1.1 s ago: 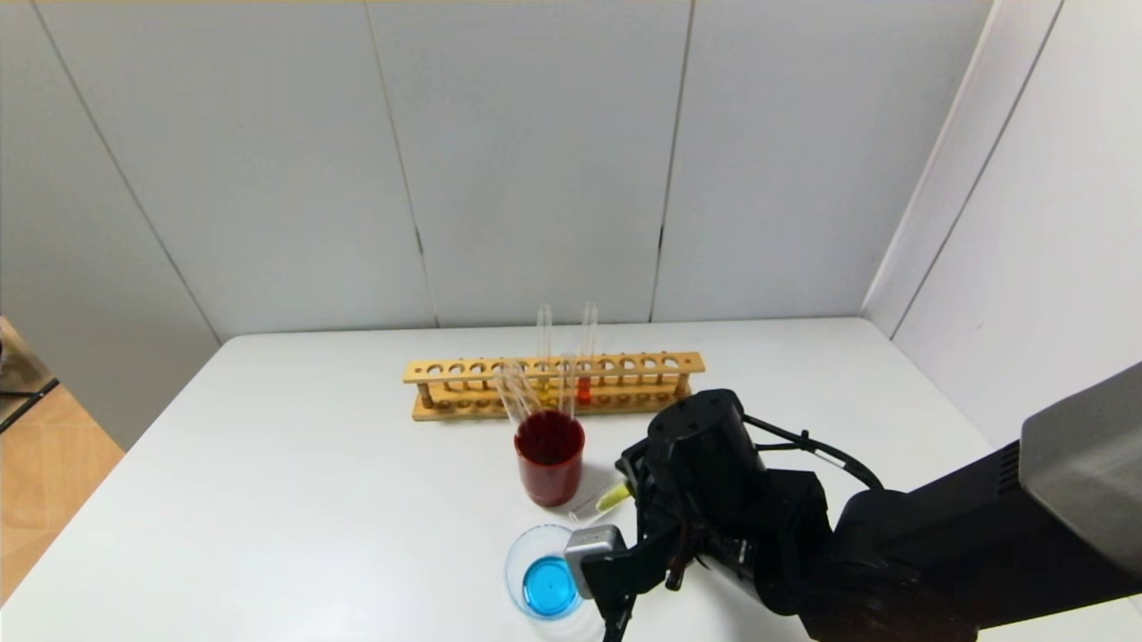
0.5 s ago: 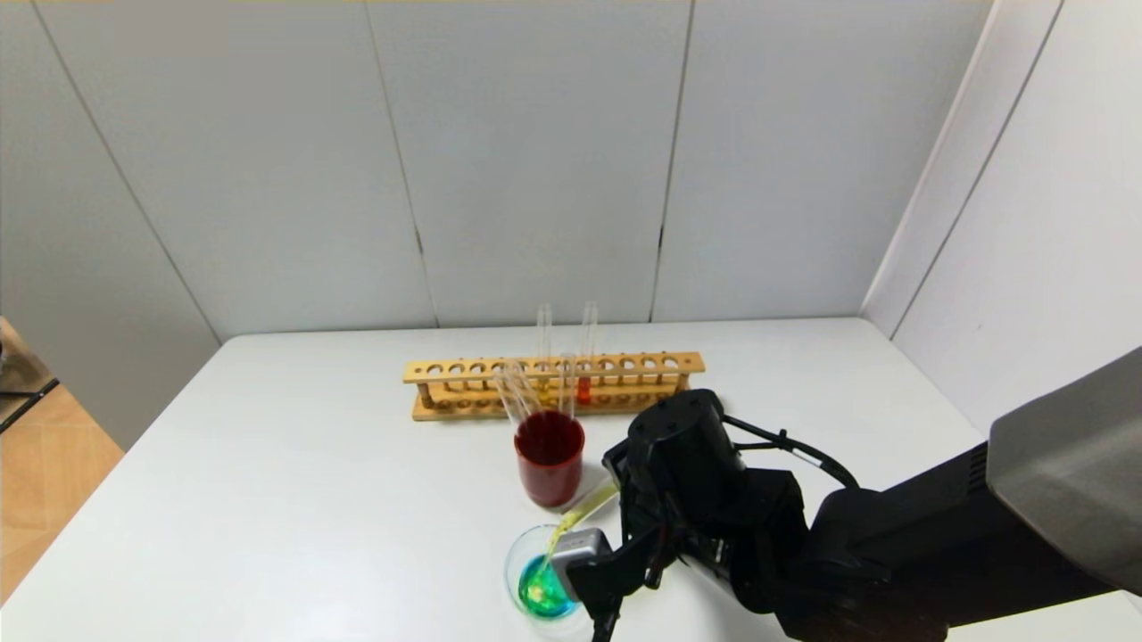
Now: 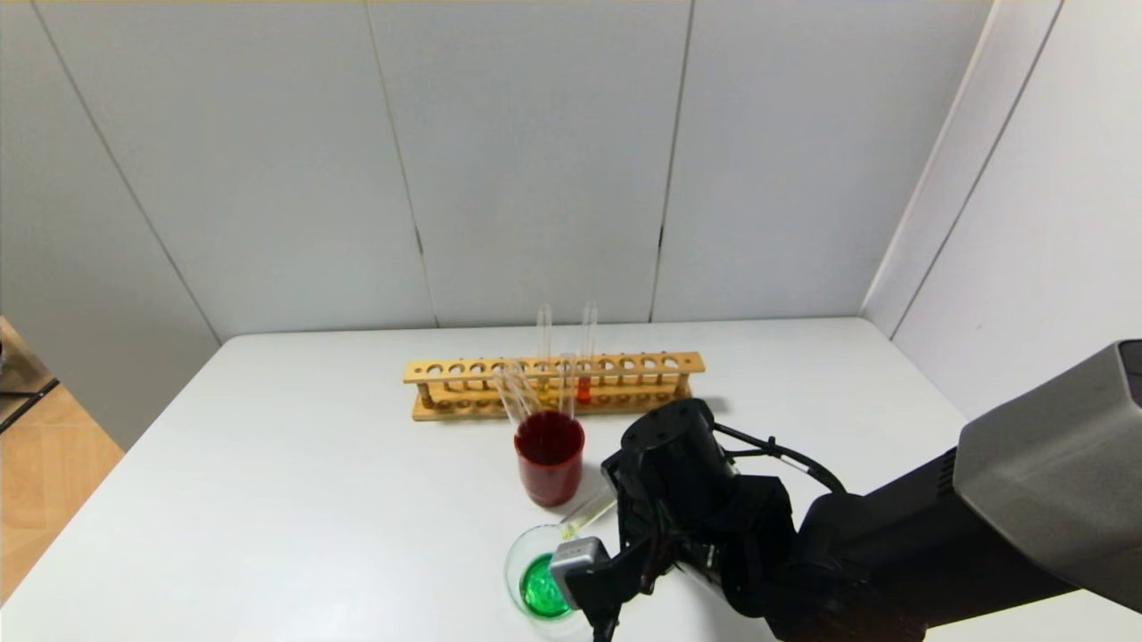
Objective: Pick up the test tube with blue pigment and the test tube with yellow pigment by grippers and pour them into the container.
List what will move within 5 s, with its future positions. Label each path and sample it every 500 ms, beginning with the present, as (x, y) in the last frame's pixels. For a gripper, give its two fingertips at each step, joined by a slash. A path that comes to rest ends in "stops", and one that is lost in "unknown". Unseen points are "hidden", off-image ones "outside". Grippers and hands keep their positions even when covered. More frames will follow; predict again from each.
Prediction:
test tube with yellow pigment: (616, 494) (616, 490) (604, 478) (601, 478) (600, 478) (600, 478) hidden (532, 346) (555, 350) (576, 362) (575, 373)
robot's right gripper: (616, 480)/(609, 467) (618, 467)/(610, 454) (612, 455)/(603, 443) (606, 455)/(596, 444) (605, 454)/(595, 444) (602, 446)/(592, 435) (535, 440)/(536, 424) (484, 320)/(502, 312) (562, 349)/(578, 347) (575, 349)/(590, 349) (565, 348)/(579, 348)

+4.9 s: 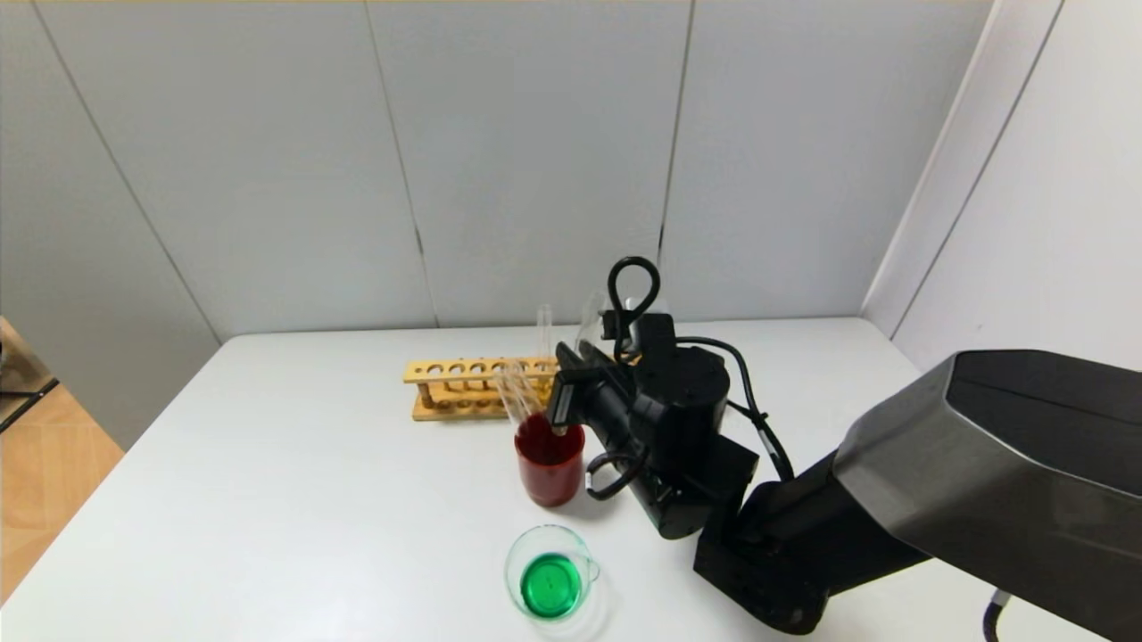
test tube with yellow pigment: (576, 369) (571, 384) (571, 421) stops
robot's right gripper: (567, 344)/(582, 345) (565, 361)/(578, 361) (565, 367)/(590, 367) (540, 368)/(612, 368) (581, 293)/(666, 291) (926, 62)/(1093, 37) outside outside outside outside outside

